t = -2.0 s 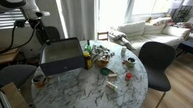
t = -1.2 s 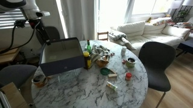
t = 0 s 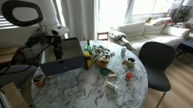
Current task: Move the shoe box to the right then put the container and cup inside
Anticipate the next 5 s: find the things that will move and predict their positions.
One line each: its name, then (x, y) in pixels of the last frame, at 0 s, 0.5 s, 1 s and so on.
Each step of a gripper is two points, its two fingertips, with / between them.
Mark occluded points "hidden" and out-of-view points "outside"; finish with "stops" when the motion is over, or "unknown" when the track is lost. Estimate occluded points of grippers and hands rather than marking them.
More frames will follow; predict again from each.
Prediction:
dark blue shoe box: (62, 56) (62, 56) (63, 57) (62, 60) (60, 64) (60, 69) (61, 82) (67, 92) (75, 97) (78, 97) (79, 97)
black robot gripper: (61, 63)/(60, 57) (64, 65)/(63, 61) (66, 65)/(65, 62) (65, 68)/(64, 66) (61, 76)/(61, 74) (62, 83)/(61, 81) (65, 103)/(64, 102) outside outside outside (84, 107)/(81, 107)

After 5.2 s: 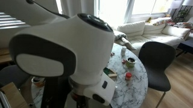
clear ribbed plastic container: hidden (65, 69) (65, 69) (65, 69) (65, 69) (65, 69) (65, 69) (65, 69) (65, 68) (63, 65) (61, 62)
black robot gripper: (84, 107)/(81, 107) (61, 85)/(64, 79) (61, 78)/(64, 72) (63, 72)/(66, 68) (64, 68)/(68, 65) (65, 70)/(69, 68) (66, 72)/(70, 70) (67, 73)/(70, 72) (67, 71)/(68, 71) (66, 67)/(67, 67) (64, 63)/(66, 62)

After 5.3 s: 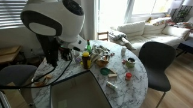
dark blue shoe box: (79, 97) (79, 97) (79, 97) (79, 97) (79, 97) (78, 96) (76, 91) (73, 86) (71, 84) stops
clear ribbed plastic container: (60, 60) (62, 57) (64, 64) (72, 82) (81, 99) (83, 97) (79, 88) (76, 81) (75, 78) stops
black robot gripper: (64, 61)/(65, 60) (65, 62)/(67, 61) (65, 71)/(67, 70) (75, 92)/(77, 91) (86, 107)/(89, 107) (89, 106)/(92, 106) (86, 99)/(88, 98) (83, 90)/(85, 89) (81, 87)/(84, 86) (80, 85)/(86, 84) (76, 69)/(81, 67)

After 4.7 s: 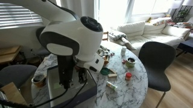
translucent plastic measuring cup: hidden (63, 47) (63, 47) (63, 47) (63, 47) (63, 47) (63, 47) (63, 47) (63, 46) (63, 44) (62, 39)
black robot gripper: (80, 83)/(86, 81) (72, 58)/(76, 56) (65, 44)/(69, 42) (64, 42)/(68, 40) (61, 39)/(67, 37) (62, 39)/(68, 38) (65, 40)/(70, 40) (66, 45)/(72, 44) (66, 44)/(70, 43) (66, 41)/(69, 41) (65, 36)/(66, 35)

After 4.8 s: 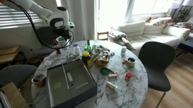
translucent plastic measuring cup: (63, 43) (61, 34) (57, 32) (60, 36) (64, 40) (66, 52) (70, 60) (72, 64) (73, 66) (74, 67) (74, 67)
black robot gripper: (66, 40)/(68, 40) (63, 30)/(64, 29) (58, 26)/(59, 26) (61, 31)/(63, 30) (66, 37)/(67, 36) (67, 50)/(68, 49) (70, 59)/(71, 58) (71, 64)/(72, 63) (71, 67)/(73, 65) (72, 68)/(74, 64) (71, 62)/(73, 59)

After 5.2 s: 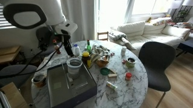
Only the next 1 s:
black robot gripper: (71, 57)/(72, 55) (63, 41)/(63, 39) (53, 36)/(54, 33)

